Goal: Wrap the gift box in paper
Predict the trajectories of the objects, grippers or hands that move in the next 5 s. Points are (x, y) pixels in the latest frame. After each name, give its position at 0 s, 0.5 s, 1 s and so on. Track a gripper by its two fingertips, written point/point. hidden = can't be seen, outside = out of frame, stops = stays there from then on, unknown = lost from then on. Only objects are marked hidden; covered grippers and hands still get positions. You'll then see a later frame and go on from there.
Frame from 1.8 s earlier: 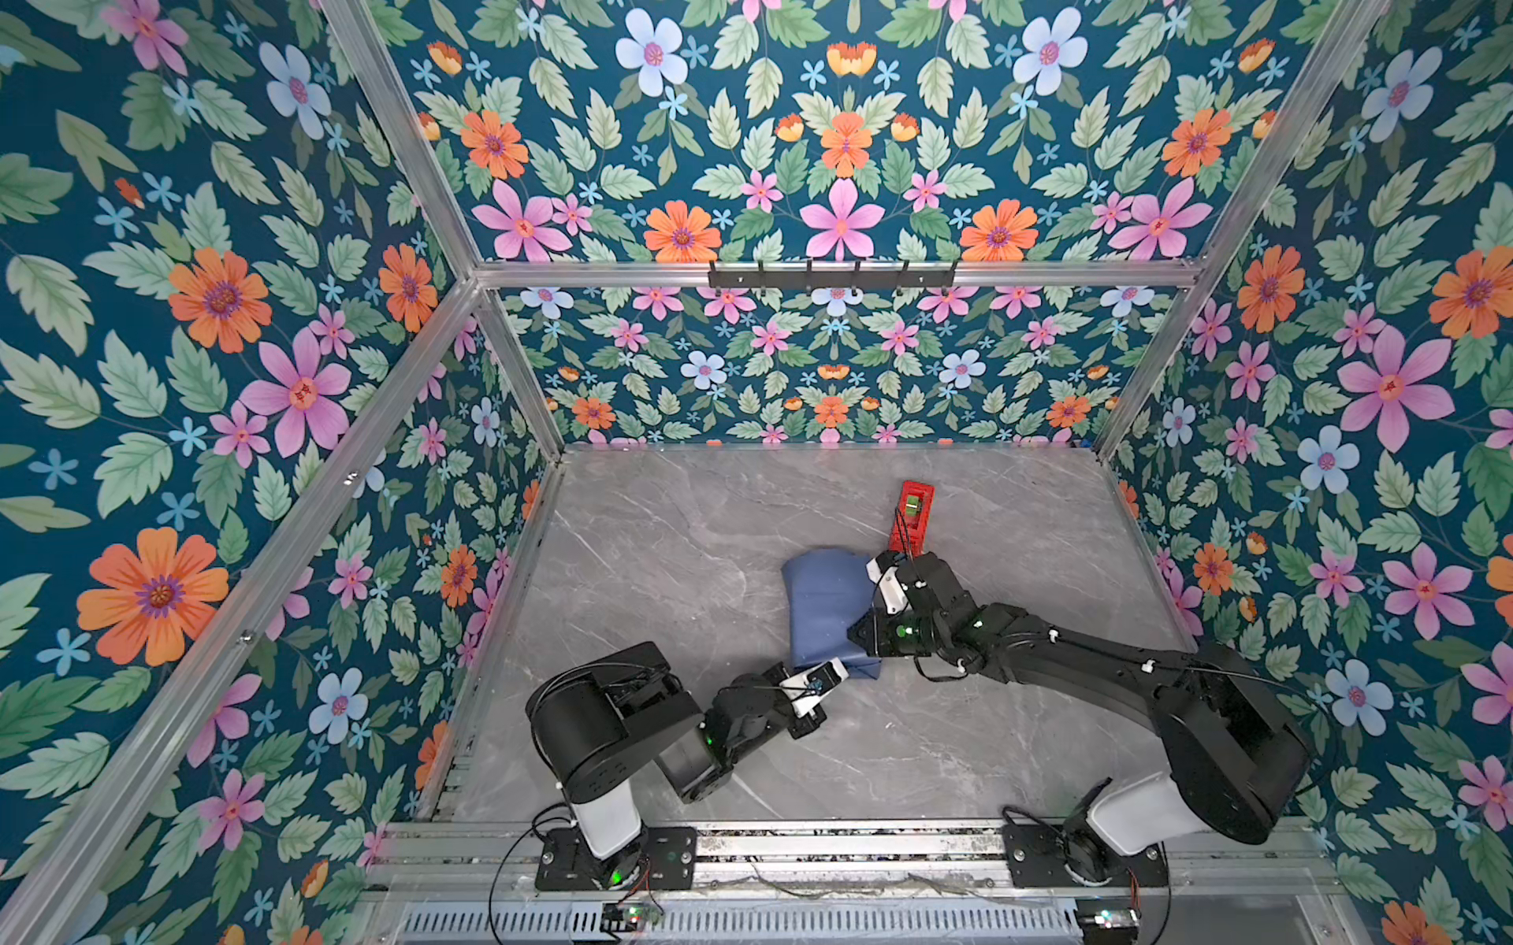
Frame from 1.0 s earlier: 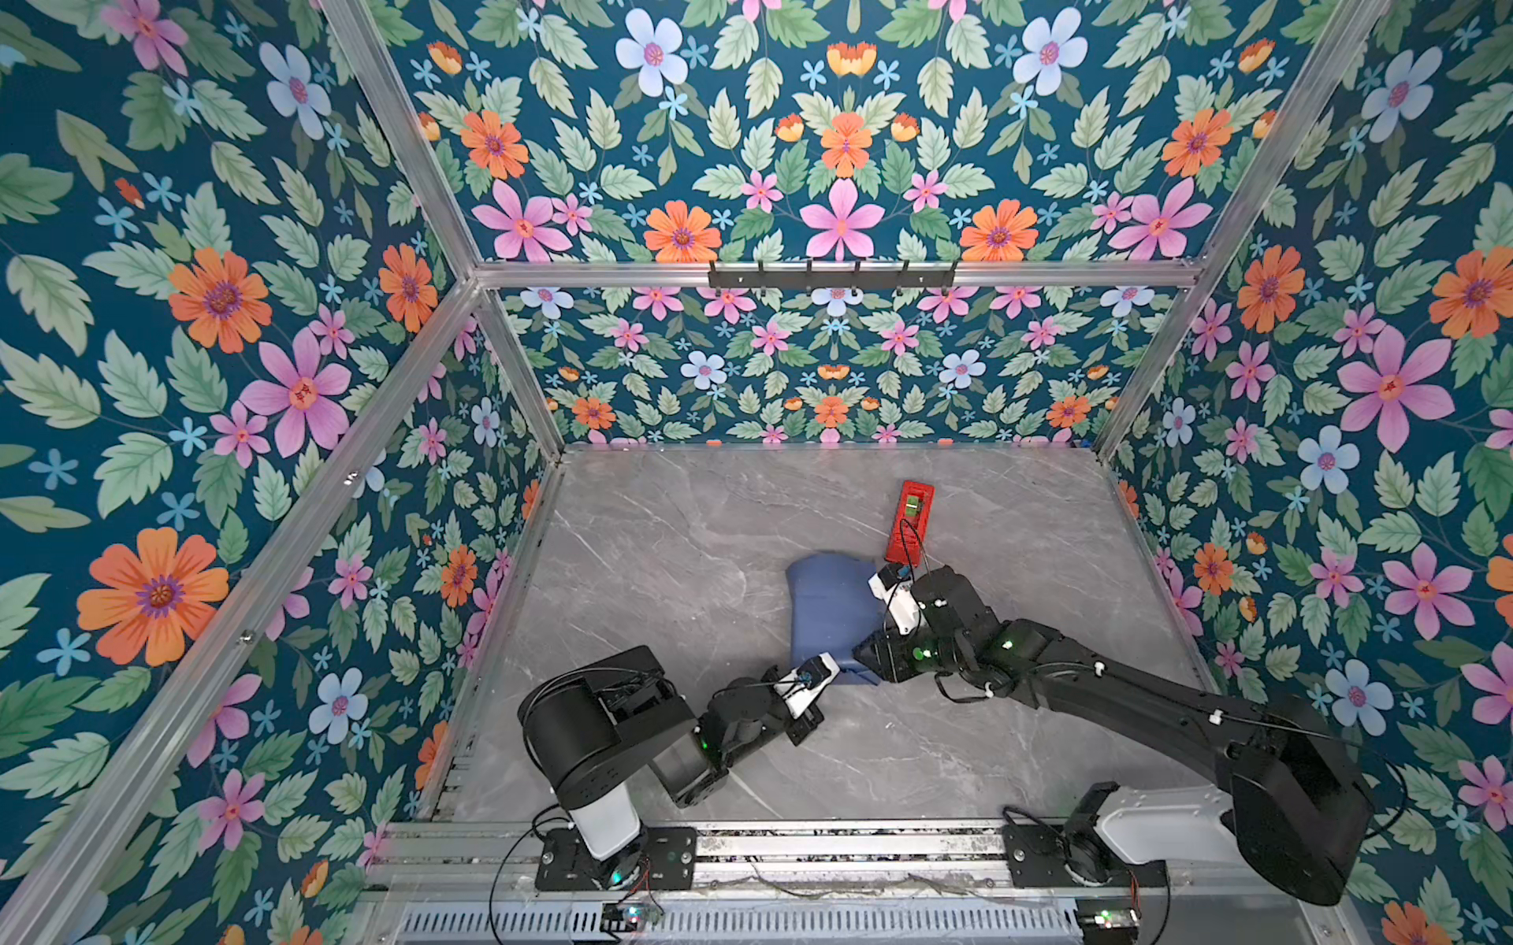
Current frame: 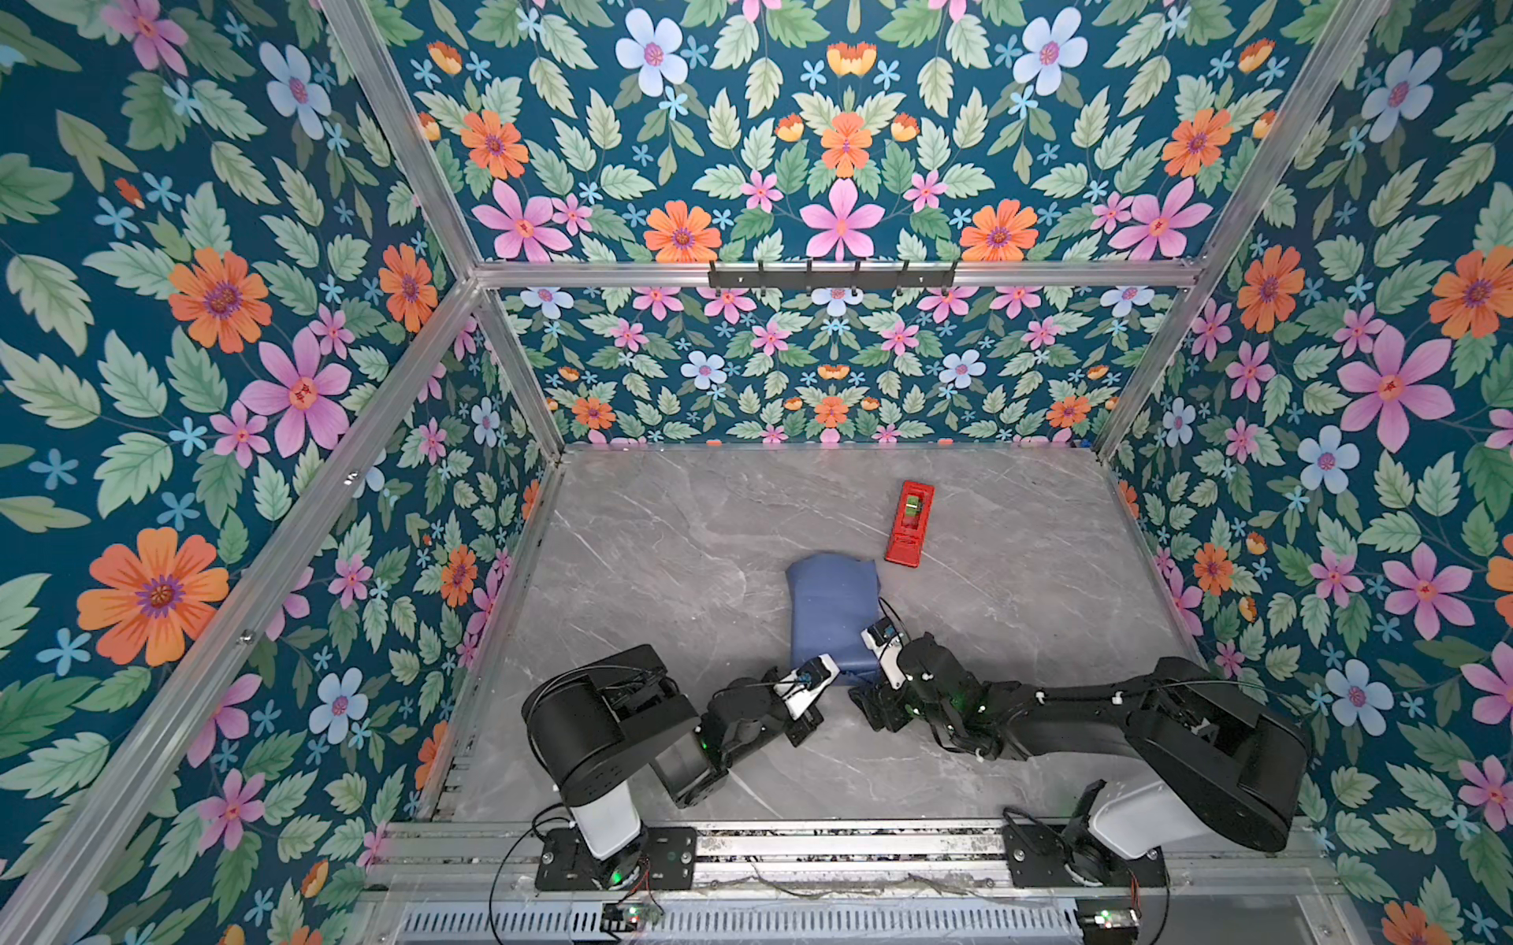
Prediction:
robot's left gripper: (831, 674)/(832, 675) (830, 671)/(836, 679) (823, 662)/(839, 690) (815, 630)/(839, 682) stops
robot's right gripper: (851, 694)/(885, 671) (852, 683)/(882, 666) (854, 680)/(882, 666) (854, 678)/(882, 665) (853, 677)/(881, 664) (854, 674)/(884, 661) (851, 666)/(885, 653) (856, 659)/(890, 649) (865, 620)/(899, 619) (864, 632)/(896, 637) (859, 643)/(892, 647)

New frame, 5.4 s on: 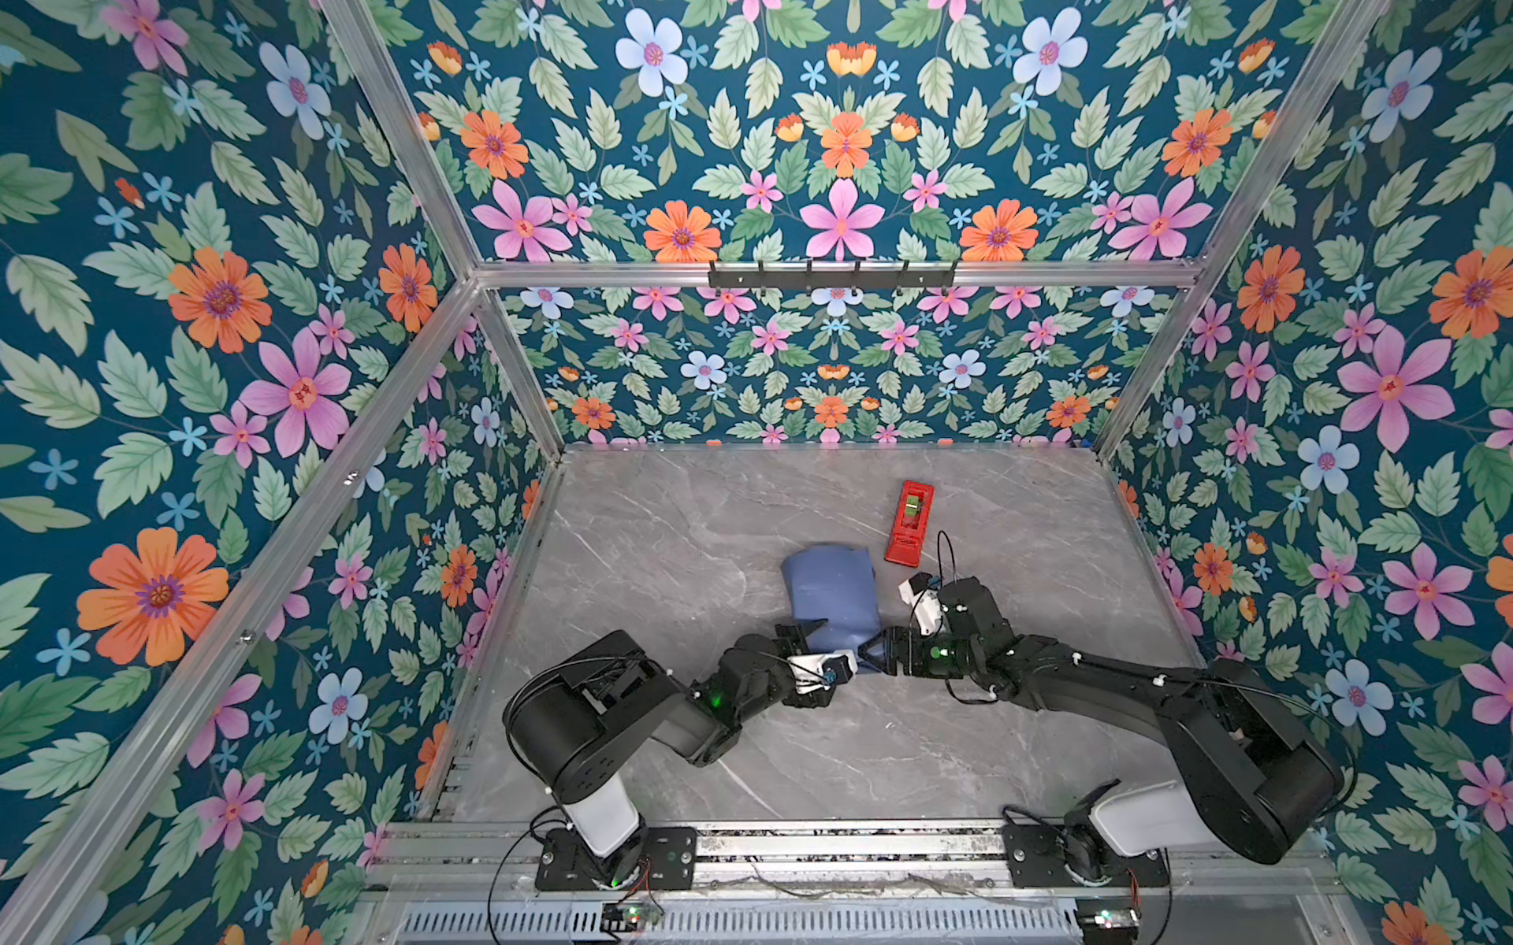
robot's right gripper: (860, 651)/(893, 654) (859, 648)/(891, 651) (859, 653)/(889, 655) (861, 645)/(892, 647) (885, 618)/(918, 621) (927, 542)/(952, 559) (907, 515)/(921, 528) (899, 520)/(907, 528) (900, 521)/(903, 525) stops

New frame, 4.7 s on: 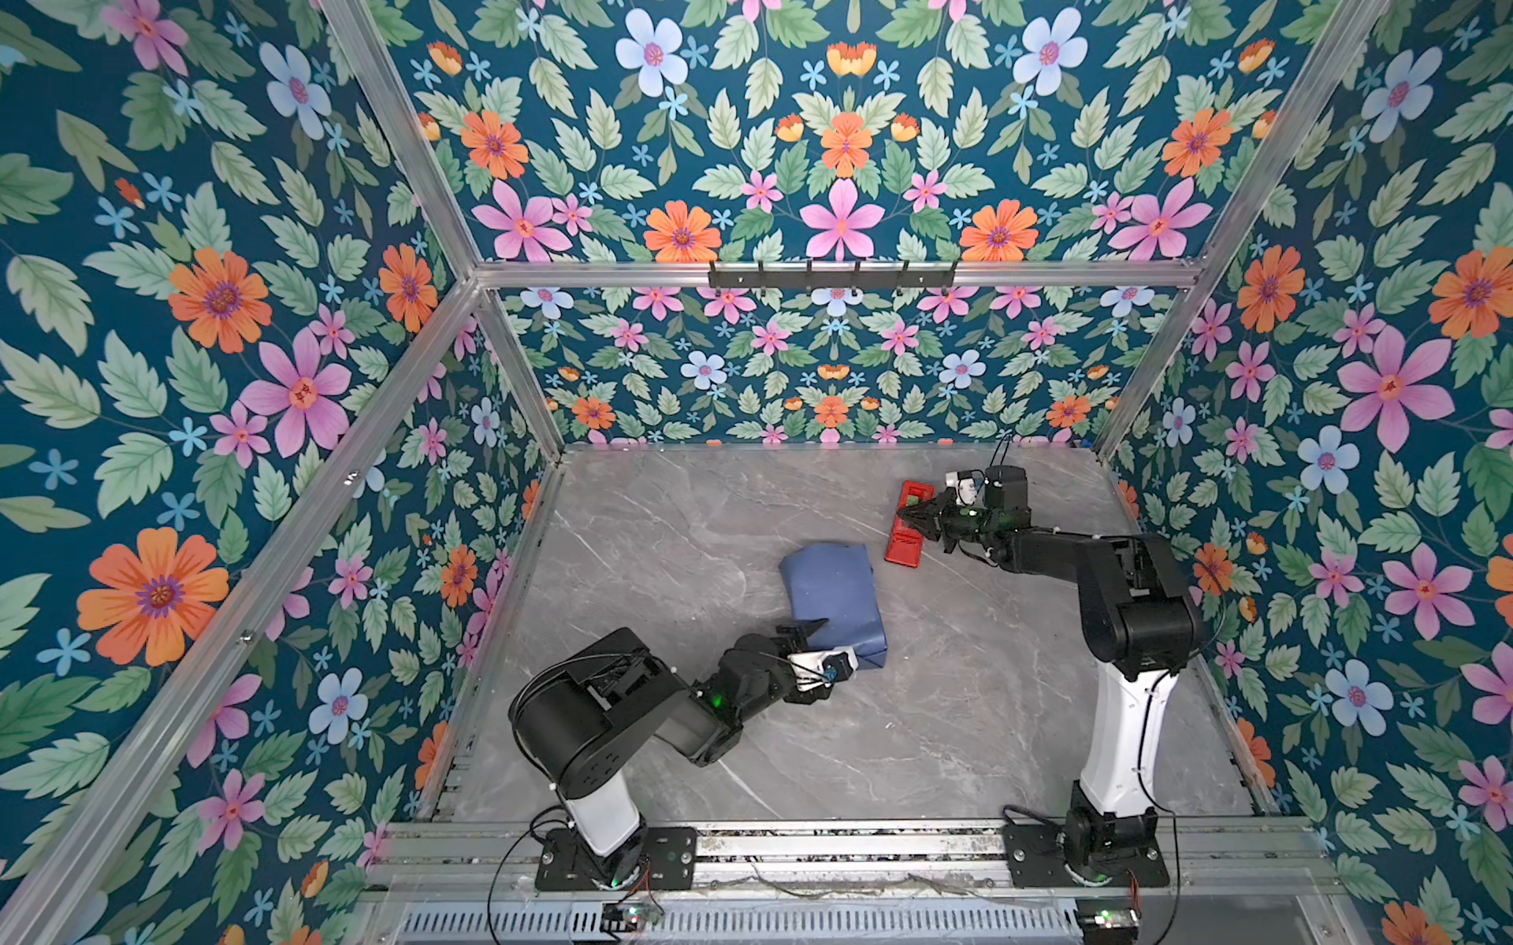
robot's right gripper: (900, 509)/(900, 510) (897, 528)/(897, 529) (895, 554)/(895, 555) (900, 555)/(901, 556) (914, 567)/(914, 568) (898, 647)/(898, 647) (853, 683)/(853, 683) (840, 672)/(840, 672) stops

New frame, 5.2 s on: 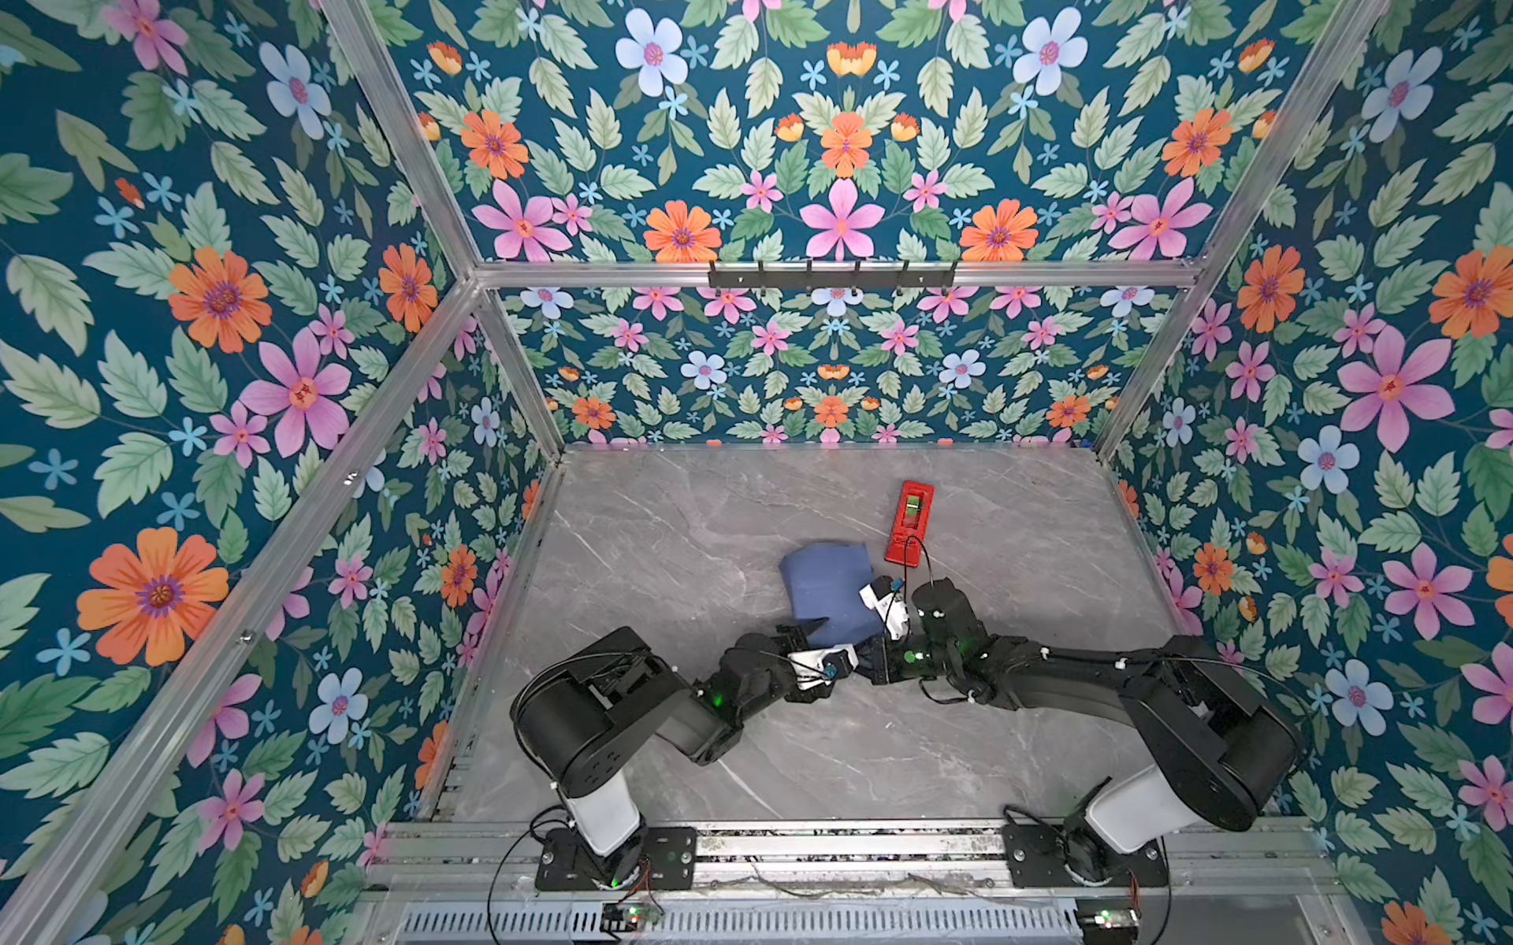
robot's right gripper: (840, 660)/(841, 660) (838, 657)/(841, 658) (836, 656)/(842, 657) (839, 659)/(845, 661) (843, 666)/(849, 668) (852, 675)/(852, 675) (852, 671)/(853, 672) (851, 666)/(858, 669) (869, 670)/(880, 675) (846, 665)/(850, 666) (851, 660)/(853, 660)

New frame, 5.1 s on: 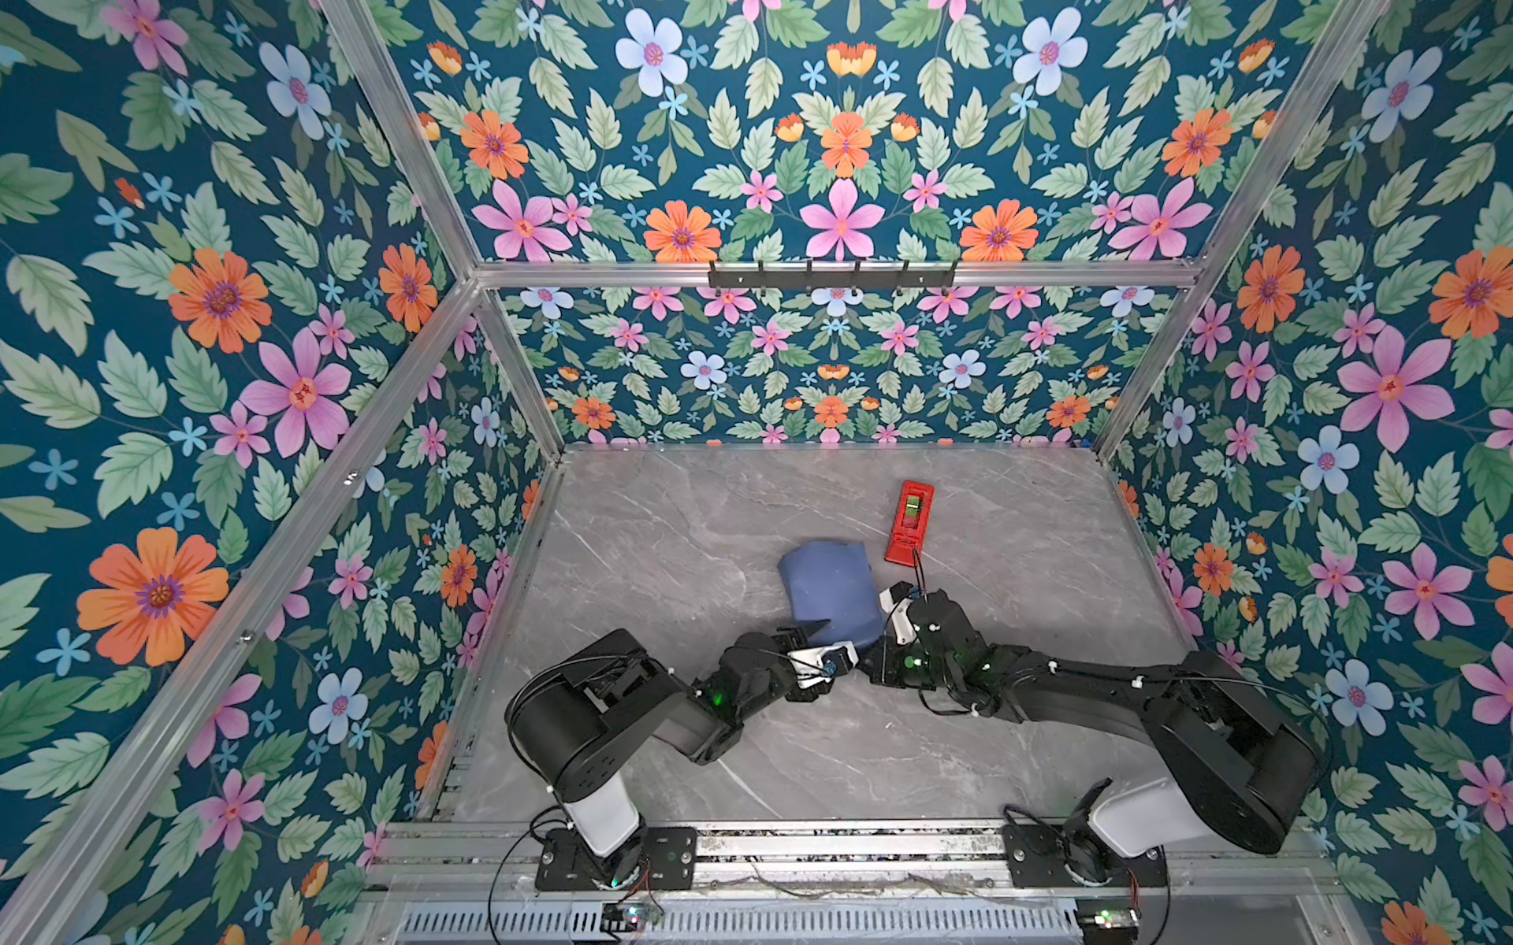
robot's left gripper: (825, 621)/(839, 656) (825, 621)/(839, 656) (825, 621)/(838, 656) (823, 619)/(838, 658) (809, 592)/(846, 641) (771, 603)/(813, 600) (790, 645)/(823, 638) (781, 616)/(820, 602) (798, 611)/(833, 598) (804, 574)/(838, 563) (804, 581)/(836, 575)
robot's right gripper: (854, 660)/(855, 661) (865, 667)/(867, 667) (840, 654)/(842, 654) (845, 635)/(847, 635) (873, 606)/(892, 612) (859, 602)/(883, 609) (865, 641)/(887, 649) (854, 606)/(883, 621) (847, 597)/(870, 610) (856, 575)/(879, 585) (856, 587)/(879, 593)

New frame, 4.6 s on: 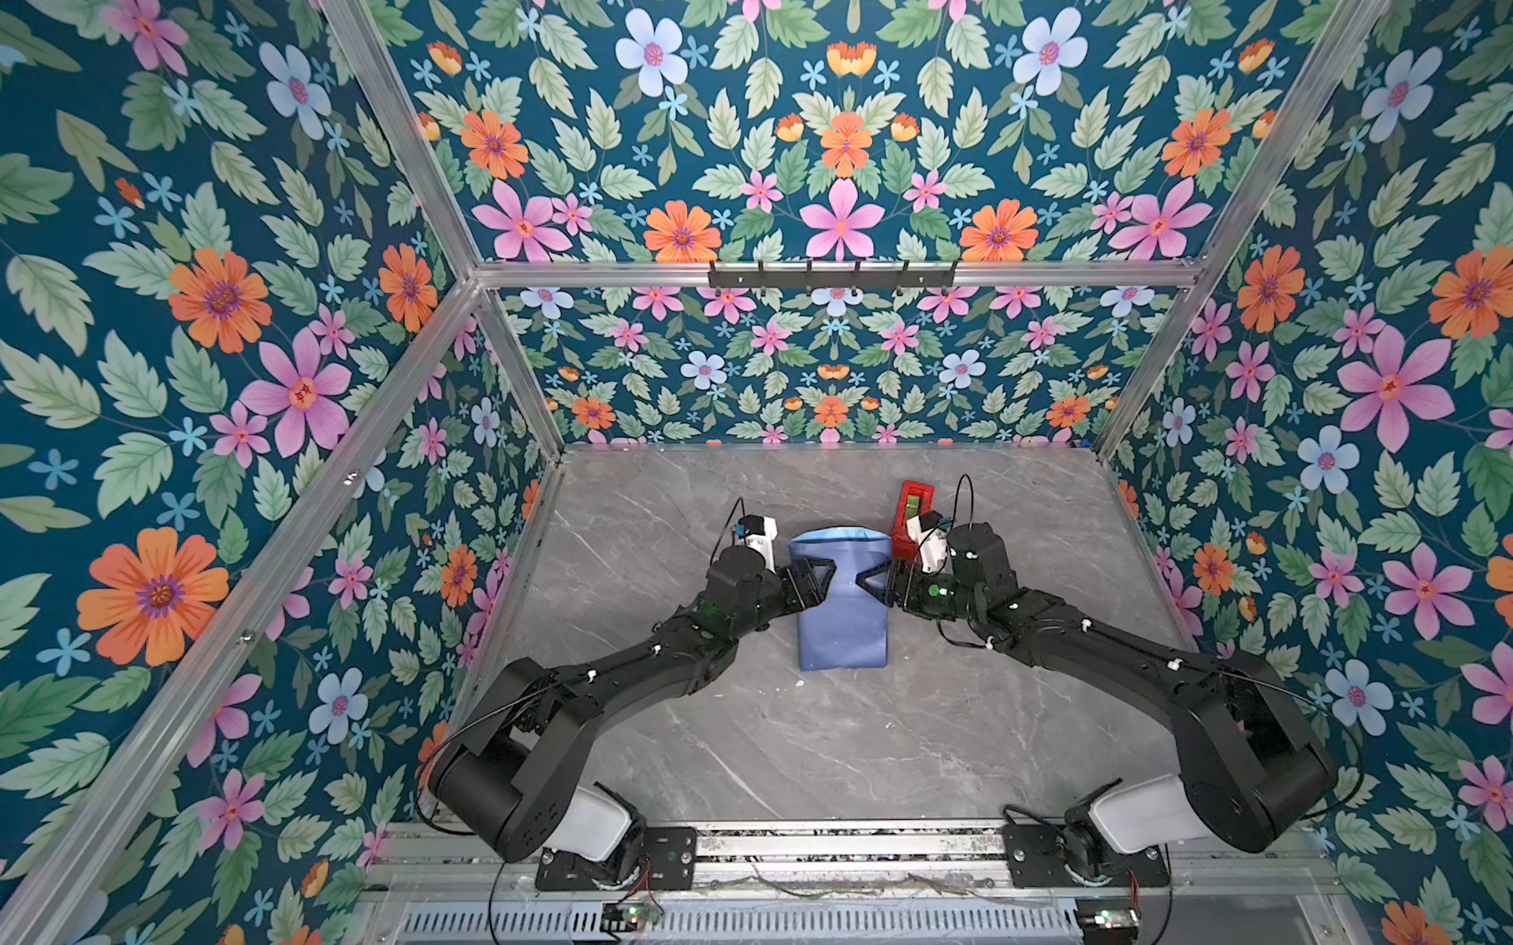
robot's left gripper: (804, 576)/(837, 566) (805, 587)/(836, 582) (792, 610)/(828, 606) (782, 603)/(820, 600) (775, 591)/(813, 589) (780, 579)/(807, 580) (792, 577)/(799, 578) stops
robot's right gripper: (856, 578)/(880, 587) (857, 594)/(879, 599) (865, 612)/(882, 614) (866, 597)/(891, 598) (874, 594)/(897, 592) stops

